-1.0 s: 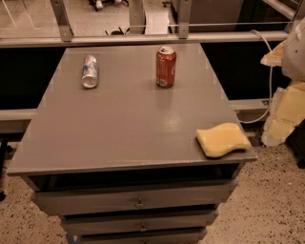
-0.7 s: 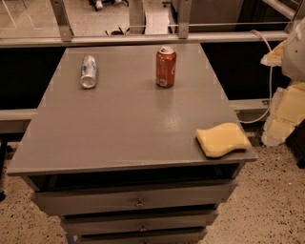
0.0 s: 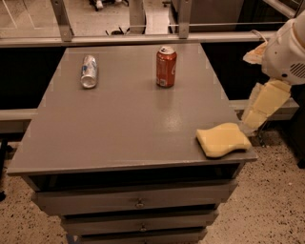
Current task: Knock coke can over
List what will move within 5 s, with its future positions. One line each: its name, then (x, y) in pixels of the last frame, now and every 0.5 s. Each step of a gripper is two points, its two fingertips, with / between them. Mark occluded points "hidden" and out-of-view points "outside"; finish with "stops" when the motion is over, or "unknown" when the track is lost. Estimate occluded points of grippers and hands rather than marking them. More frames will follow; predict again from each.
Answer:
red coke can: (166, 67) (166, 67) (166, 67) (166, 67) (166, 67) (166, 67) (166, 67) (161, 68) (149, 71) (131, 80) (123, 81)
robot gripper: (244, 130)/(244, 58) (213, 109)/(224, 49) (201, 102)/(216, 47) (194, 97)/(212, 47) (180, 86)/(200, 47) (171, 83)/(188, 48) (159, 82)/(171, 47) (150, 82)/(159, 45) (144, 84)/(152, 44) (143, 88)/(150, 46) (144, 88)/(150, 47)

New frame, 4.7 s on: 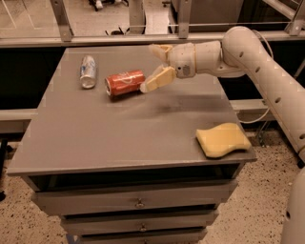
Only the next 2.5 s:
red coke can: (125, 83) (122, 80) (119, 76) (116, 73) (113, 69) (114, 70)
robot gripper: (142, 89)/(150, 47) (144, 88)/(150, 47) (146, 88)/(151, 46) (151, 87)/(156, 46) (160, 84)/(169, 45) (173, 85)/(188, 49)

